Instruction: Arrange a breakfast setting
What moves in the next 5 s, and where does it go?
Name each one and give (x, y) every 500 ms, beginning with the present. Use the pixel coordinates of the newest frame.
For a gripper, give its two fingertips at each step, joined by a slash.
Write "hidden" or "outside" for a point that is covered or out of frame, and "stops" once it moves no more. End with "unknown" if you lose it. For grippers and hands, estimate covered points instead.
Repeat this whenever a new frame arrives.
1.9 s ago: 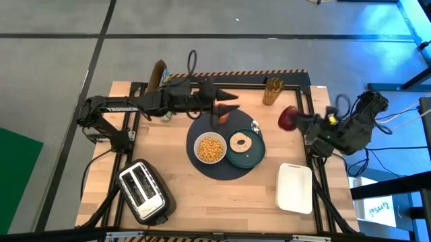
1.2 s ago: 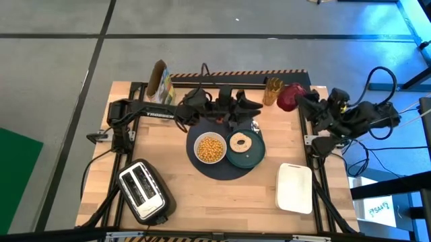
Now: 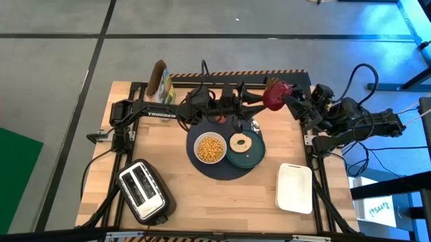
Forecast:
dark red apple: (277, 96) (275, 97) (274, 94) (273, 93) (273, 94) (271, 94) (271, 94) (269, 100) (262, 118) (250, 138) (247, 153)
robot's left gripper: (266, 98)/(266, 106) (266, 102)/(266, 107) (266, 104)/(266, 108) (267, 105)/(267, 109) (267, 105)/(266, 108) (267, 105)/(266, 108) (267, 104)/(266, 106) (265, 109)/(265, 109) (248, 124)/(248, 124) (239, 144)/(239, 144) (237, 157)/(237, 157)
robot's right gripper: (283, 94)/(278, 86) (280, 93)/(276, 86) (279, 91)/(276, 84) (279, 92)/(276, 84) (278, 92)/(276, 85) (275, 93)/(273, 85) (274, 93)/(273, 85) (271, 99)/(270, 90) (283, 97)/(284, 86) (280, 97)/(283, 88) (273, 102)/(277, 92)

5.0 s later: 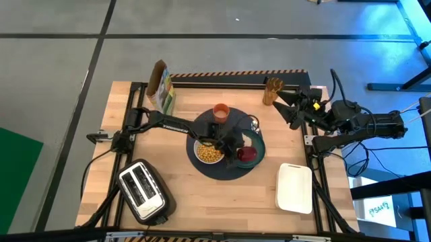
robot's left gripper: (237, 157)/(237, 157) (240, 158)/(241, 160) (236, 146)/(237, 150) (222, 96)/(225, 99) (224, 100)/(227, 104) (220, 80)/(220, 83) (196, 97)/(196, 97) (168, 117)/(168, 117) (167, 131)/(167, 131) (171, 133)/(171, 133) (172, 136)/(172, 136)
robot's right gripper: (273, 102)/(277, 93) (270, 107)/(274, 98) (271, 113)/(280, 109) (267, 121)/(278, 117) (269, 136)/(282, 134) (255, 123)/(259, 119) (262, 125)/(262, 124) (285, 113)/(285, 113) (288, 125)/(288, 125) (285, 128)/(285, 128) (274, 135)/(274, 135)

